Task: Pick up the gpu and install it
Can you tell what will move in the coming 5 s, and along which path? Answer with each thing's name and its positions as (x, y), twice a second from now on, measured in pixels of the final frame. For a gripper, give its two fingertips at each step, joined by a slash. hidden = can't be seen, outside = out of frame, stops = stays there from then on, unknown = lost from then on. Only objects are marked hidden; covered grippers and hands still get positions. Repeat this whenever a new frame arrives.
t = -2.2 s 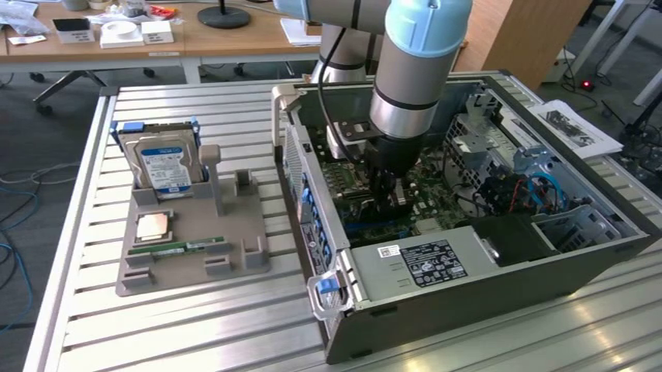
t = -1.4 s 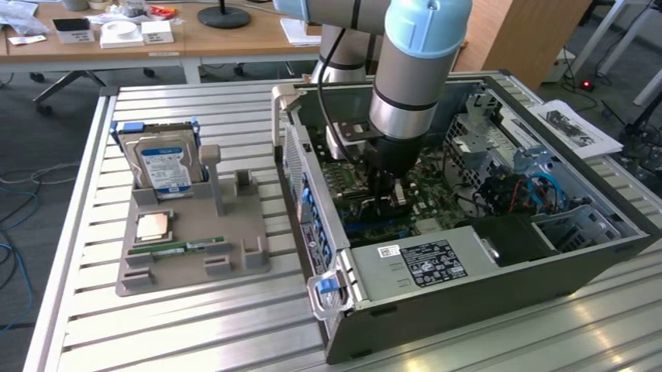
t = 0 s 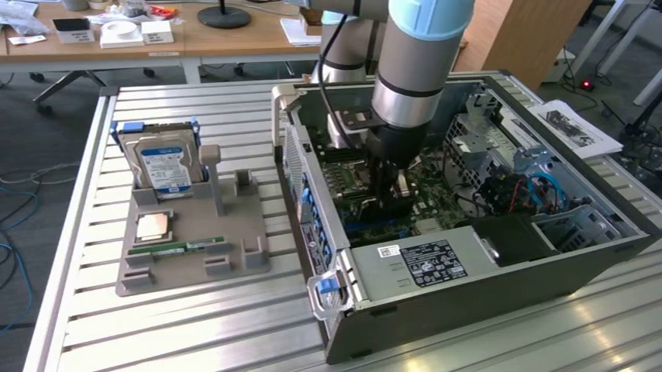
gripper: (374, 196)/(380, 211) (376, 188)/(382, 203) (378, 179)/(385, 194) (379, 174)/(386, 189) (381, 168)/(388, 184) (381, 166)/(388, 181) (381, 166)/(388, 181) (381, 166)/(388, 181) (382, 168)/(387, 180) (384, 174)/(385, 174) (384, 174)/(385, 174)

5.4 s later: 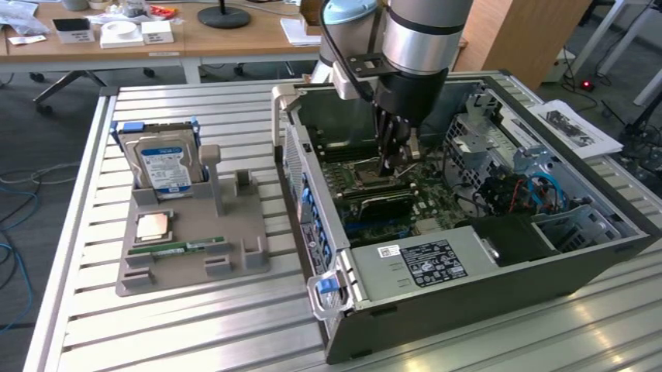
gripper: (384, 173)/(385, 174) (383, 172)/(383, 173) (380, 172)/(380, 173) (379, 175)/(379, 175) (378, 179)/(378, 179) (377, 182)/(377, 182) stops

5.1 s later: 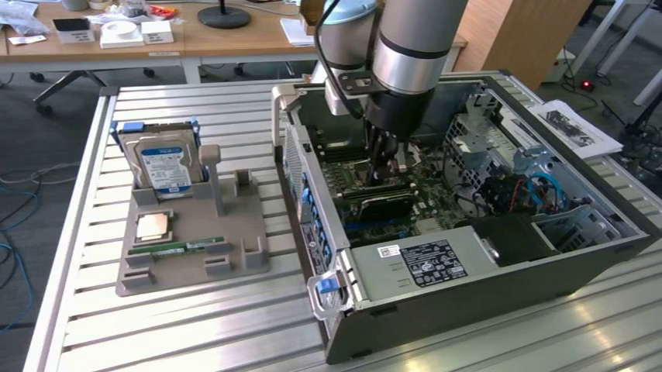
gripper: (374, 183)/(374, 184) (373, 186)/(373, 186) (372, 188)/(372, 188) (371, 190)/(372, 190) (371, 193)/(371, 193) stops

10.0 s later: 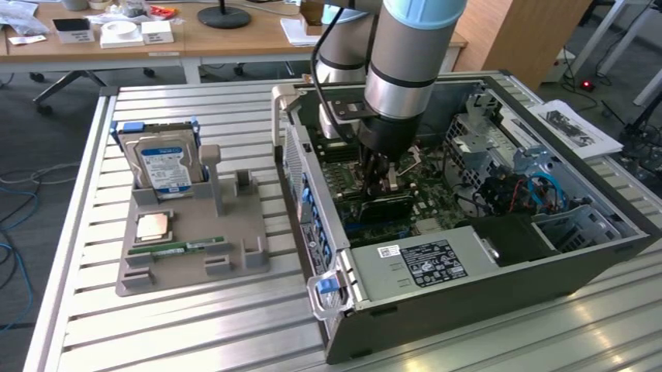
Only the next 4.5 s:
gripper: (368, 199)/(368, 199) (367, 199)/(367, 199) (368, 197)/(368, 198) (369, 192)/(369, 193) (371, 186)/(371, 186) (373, 177)/(373, 178) (374, 174)/(374, 174) (375, 174)/(375, 174) (379, 173)/(379, 173) (386, 172)/(386, 172)

